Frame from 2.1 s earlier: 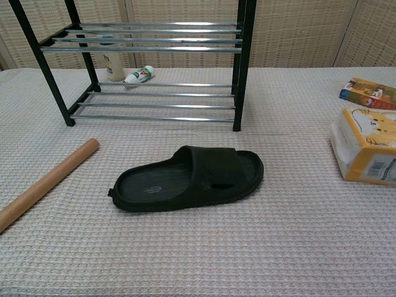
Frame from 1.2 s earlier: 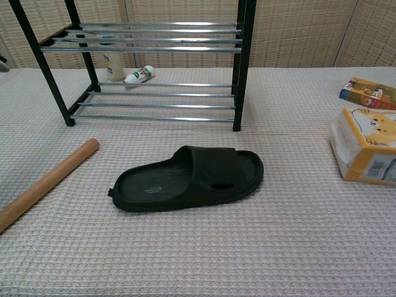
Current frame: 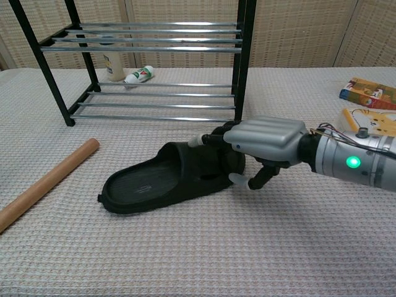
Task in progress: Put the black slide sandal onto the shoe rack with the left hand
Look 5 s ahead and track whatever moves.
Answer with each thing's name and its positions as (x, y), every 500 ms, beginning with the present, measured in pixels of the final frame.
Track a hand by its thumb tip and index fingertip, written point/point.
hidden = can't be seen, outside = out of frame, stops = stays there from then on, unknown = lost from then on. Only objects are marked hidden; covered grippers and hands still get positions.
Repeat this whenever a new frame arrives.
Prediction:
black slide sandal: (174, 177) (174, 177) (174, 177) (174, 177) (174, 177) (178, 180) (186, 187) (191, 192) (191, 192) (191, 192) (171, 193)
left robot hand: outside outside (4, 145)/(40, 84) (58, 190)/(110, 135) (73, 210)/(128, 159) (77, 225)/(135, 176) (86, 238)/(151, 188) (118, 215)/(185, 161) (164, 194)/(226, 143) (195, 207)/(241, 165) (183, 210)/(213, 171)
right robot hand: (229, 176)/(188, 145) (222, 150)/(184, 116) (310, 77)/(265, 27) (395, 42)/(362, 1) (395, 59)/(374, 9) (395, 62)/(384, 11) (395, 63)/(385, 12) outside outside outside outside

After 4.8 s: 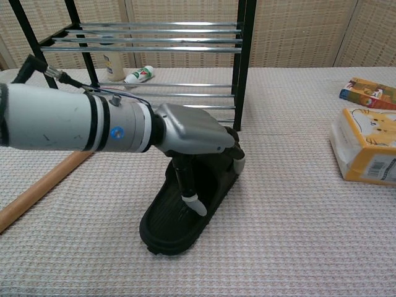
black slide sandal: (191, 192) (148, 193) (135, 191) (135, 191) (135, 191) (136, 191) (140, 188) (141, 188) (146, 188) (148, 187) (141, 178)
left robot hand: (205, 215)/(238, 173) (158, 204)/(183, 169) (134, 182)/(183, 150) (95, 192)/(155, 157) (85, 217)/(148, 189) (97, 231)/(162, 210) (109, 229)/(174, 215) (112, 226)/(171, 216) (117, 227)/(173, 220) (118, 225)/(175, 218) (109, 215)/(168, 200)

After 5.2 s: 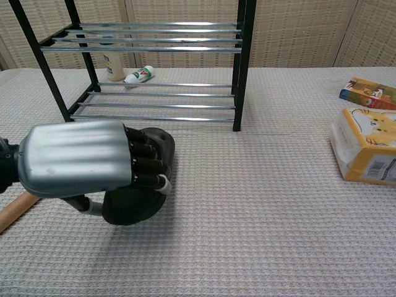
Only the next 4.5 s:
black slide sandal: (139, 176) (144, 138) (157, 113) (165, 98) (167, 93) (161, 96) (154, 98) stops
left robot hand: (106, 211)/(166, 194) (115, 175)/(171, 152) (134, 145)/(183, 126) (146, 122)/(190, 109) (149, 114)/(192, 105) (143, 121)/(186, 110) (130, 125)/(177, 107) (120, 129)/(169, 97) (47, 135)/(88, 80) outside

